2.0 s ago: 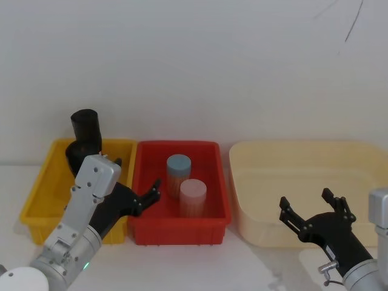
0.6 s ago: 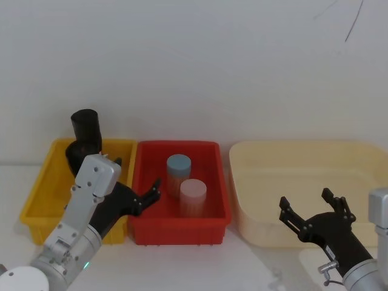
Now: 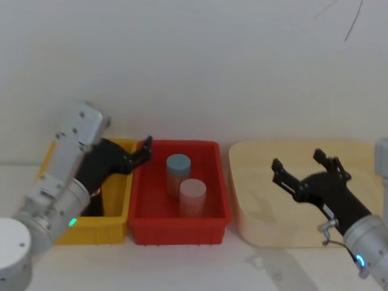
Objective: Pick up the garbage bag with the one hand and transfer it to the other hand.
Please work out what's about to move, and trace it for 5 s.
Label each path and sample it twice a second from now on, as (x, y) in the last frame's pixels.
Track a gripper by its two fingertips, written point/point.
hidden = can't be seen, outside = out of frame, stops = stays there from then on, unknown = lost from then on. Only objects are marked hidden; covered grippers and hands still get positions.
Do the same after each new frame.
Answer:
robot's left gripper: (109, 116)/(150, 138) (45, 111)/(90, 128) (35, 132)/(78, 147) (57, 142)/(95, 157) (75, 151)/(110, 166) (82, 153)/(116, 168) (85, 154)/(118, 169) stops
robot's right gripper: (275, 162)/(315, 151) (239, 135)/(277, 123) (220, 140)/(255, 127) (224, 143)/(259, 130) (227, 145)/(262, 133) (212, 160)/(244, 146) (198, 172)/(228, 156) (187, 179)/(217, 161) (180, 186)/(208, 167) (177, 191)/(205, 172) (176, 195)/(201, 177)

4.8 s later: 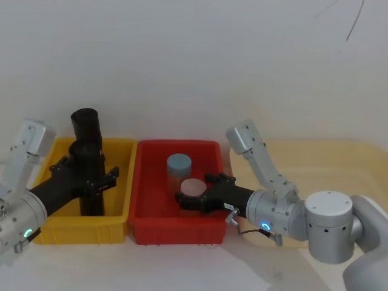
black garbage bag roll: (89, 178) (91, 177) (94, 175) (103, 157) (136, 111) (189, 95) (224, 101) (254, 110) (260, 113) stops
toothpick jar with pink lid: (193, 199) (193, 198) (193, 197) (196, 182) (223, 141) (279, 118) (322, 147) (359, 189) stops
robot's left gripper: (85, 154)/(119, 169) (92, 156)/(113, 166) (94, 157)/(110, 165) (101, 136)/(117, 145) (137, 85)/(153, 97) (193, 68)/(208, 80) (237, 80)/(250, 90) (257, 87)/(269, 94) (263, 89)/(275, 96) stops
robot's right gripper: (176, 195)/(203, 175) (179, 194)/(197, 180) (179, 194)/(197, 181) (181, 176)/(200, 164) (210, 130)/(230, 118) (268, 103)/(291, 93) (330, 118)/(358, 109) (376, 148)/outside (376, 149)/outside (352, 145)/outside (306, 154)/(339, 134)

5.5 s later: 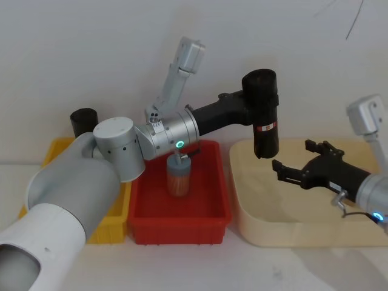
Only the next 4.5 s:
black garbage bag roll: (263, 113) (263, 113) (263, 113) (262, 113) (260, 113) (259, 113) (278, 109) (316, 132) (345, 178) (344, 178)
toothpick jar with pink lid: (358, 188) (358, 188) (358, 188) (358, 188) (358, 188) (358, 188) (358, 188) (358, 188) (370, 197) (372, 201)
robot's right gripper: (274, 163)/(305, 143) (259, 153)/(290, 133) (247, 145)/(278, 125) (240, 136)/(269, 118) (243, 130)/(260, 120) (242, 130)/(259, 119) (259, 125)/(277, 115) (302, 118)/(325, 109) (329, 117)/(368, 105) (339, 116)/(378, 105)

